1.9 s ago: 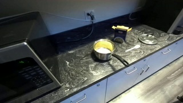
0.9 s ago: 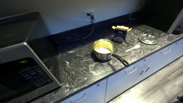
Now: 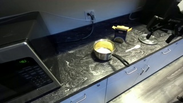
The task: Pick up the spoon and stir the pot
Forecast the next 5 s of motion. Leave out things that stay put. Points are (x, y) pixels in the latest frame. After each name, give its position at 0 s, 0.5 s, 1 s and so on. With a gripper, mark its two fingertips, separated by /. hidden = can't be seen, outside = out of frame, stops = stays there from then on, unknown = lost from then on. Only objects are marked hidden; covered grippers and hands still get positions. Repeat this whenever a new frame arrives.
gripper: (165, 41)/(148, 38) (167, 41)/(149, 36) (148, 46)/(134, 40) (134, 47)/(127, 40) (133, 49)/(126, 42) (135, 50)/(128, 43) (135, 50)/(128, 43) (135, 51)/(128, 44) (134, 51)/(127, 45) (133, 52)/(126, 46) (131, 51)/(127, 48)

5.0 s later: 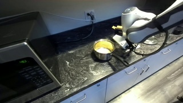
white plastic spoon: (133, 48) (133, 48) (140, 41) (141, 39) (124, 37) (117, 34) (109, 30) (102, 35) (102, 44) (103, 46) (103, 47)
gripper: (131, 51)/(127, 48) (129, 49)/(129, 49) (136, 41)/(135, 40) (138, 36)/(137, 35) (125, 34)/(124, 33) (116, 34)/(115, 33) (109, 27)/(109, 25) (101, 33)/(101, 32) (101, 41)/(101, 40) (102, 44)/(102, 44) (103, 46)/(103, 45)

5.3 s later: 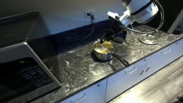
white plastic spoon: (103, 46) (100, 46) (98, 46) (98, 45) (99, 43) (101, 43) (102, 45) (102, 46) (103, 47) (101, 47) (100, 46)
gripper: (101, 43)/(101, 42) (98, 43)/(98, 42) (97, 44)/(97, 43) (97, 42)/(96, 41) (98, 41)/(98, 40) (100, 40)/(100, 40) (101, 42)/(101, 41) (103, 43)/(102, 42) (102, 45)/(101, 44) (99, 45)/(98, 44) (99, 45)/(99, 44)

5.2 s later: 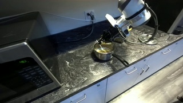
white plastic spoon: (100, 46) (100, 41) (100, 32) (108, 28) (121, 31) (128, 38) (132, 44) (131, 47) (130, 47) stops
gripper: (99, 44)/(99, 43) (99, 39)/(99, 38) (100, 30)/(99, 29) (106, 26)/(106, 25) (119, 27)/(118, 26) (129, 37)/(129, 36) (130, 43)/(129, 43) (127, 46)/(126, 45) (127, 46)/(126, 45) (126, 47)/(125, 43) (130, 40)/(126, 33)

